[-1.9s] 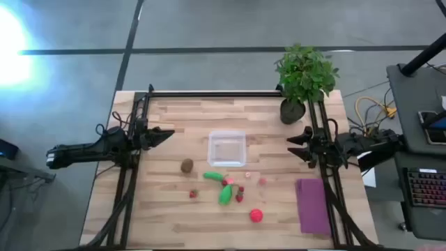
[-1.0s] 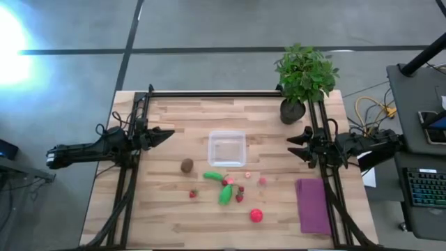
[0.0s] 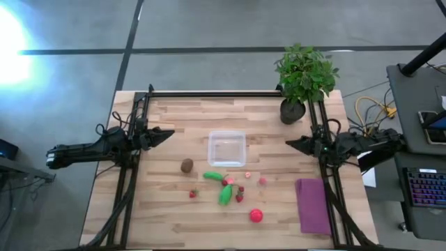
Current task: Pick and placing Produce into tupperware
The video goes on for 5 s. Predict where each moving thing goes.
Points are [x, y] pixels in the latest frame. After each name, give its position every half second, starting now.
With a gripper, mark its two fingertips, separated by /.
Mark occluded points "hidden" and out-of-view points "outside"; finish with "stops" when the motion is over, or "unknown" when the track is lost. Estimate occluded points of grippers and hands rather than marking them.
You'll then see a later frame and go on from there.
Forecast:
robot's right gripper: [289, 142]/[286, 140] [315, 121]/[305, 116] [316, 108]/[307, 103] [288, 141]/[292, 131] [289, 161]/[288, 149] [275, 187]/[273, 175] [269, 189]/[269, 178] [265, 188]/[265, 177] [260, 185]/[262, 174] [261, 184]/[261, 176] [261, 182]/[261, 178]

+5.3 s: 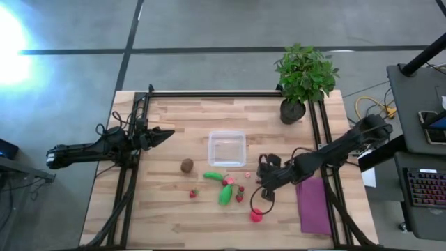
robot's right gripper: [255, 180]/[256, 175] [234, 154]/[235, 150] [235, 159]/[236, 153] [235, 164]/[237, 153] [247, 169]/[248, 157] [256, 176]/[260, 166] [256, 184]/[257, 173] [249, 177]/[250, 167] [246, 178]/[247, 167] [245, 179]/[247, 172] [244, 177]/[245, 173]

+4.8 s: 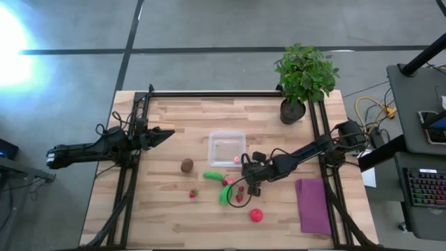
robot's right gripper: [245, 178]/[246, 172] [241, 178]/[242, 173] [233, 166]/[234, 161] [237, 157]/[239, 149] [243, 180]/[243, 171] [242, 188]/[242, 178] [246, 193]/[245, 183] [245, 194]/[244, 185] [242, 192]/[241, 183] stops

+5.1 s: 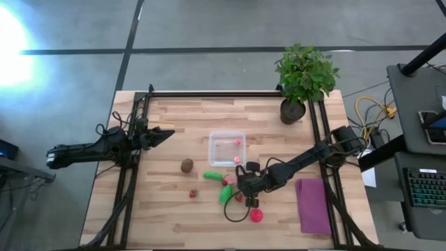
robot's right gripper: [241, 189]/[242, 183] [240, 188]/[240, 184] [239, 175]/[240, 171] [232, 154]/[233, 150] [233, 161]/[237, 152] [251, 197]/[251, 185] [255, 217]/[255, 205] [258, 217]/[259, 204] [255, 221]/[254, 205] [251, 223]/[250, 208] [248, 218]/[248, 205]

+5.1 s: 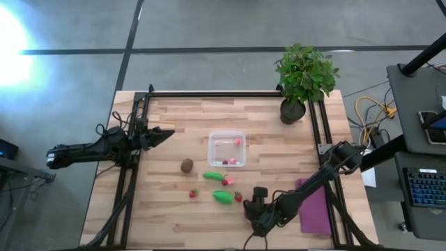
round red fruit: [250, 213] hidden hidden hidden hidden hidden [236, 148] stops
robot's right gripper: [247, 217]/[248, 205] [233, 169]/[239, 157] [231, 159]/[235, 147] [226, 157]/[231, 142] [217, 155]/[223, 140] [229, 176]/[235, 160] [235, 193]/[238, 177] [239, 203]/[243, 188] [235, 203]/[240, 188] [235, 203]/[239, 193] [237, 202]/[241, 193]

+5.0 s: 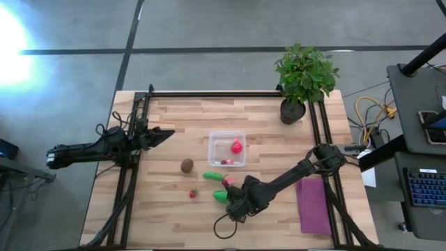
robot's right gripper: [237, 202]/[241, 193] [238, 200]/[240, 194] [235, 171]/[239, 166] [235, 157]/[240, 152] [233, 158]/[240, 151] [234, 185]/[237, 174] [231, 189]/[234, 179] [228, 185]/[231, 175] [228, 182]/[230, 175] [221, 178]/[223, 172] [221, 145]/[225, 138]

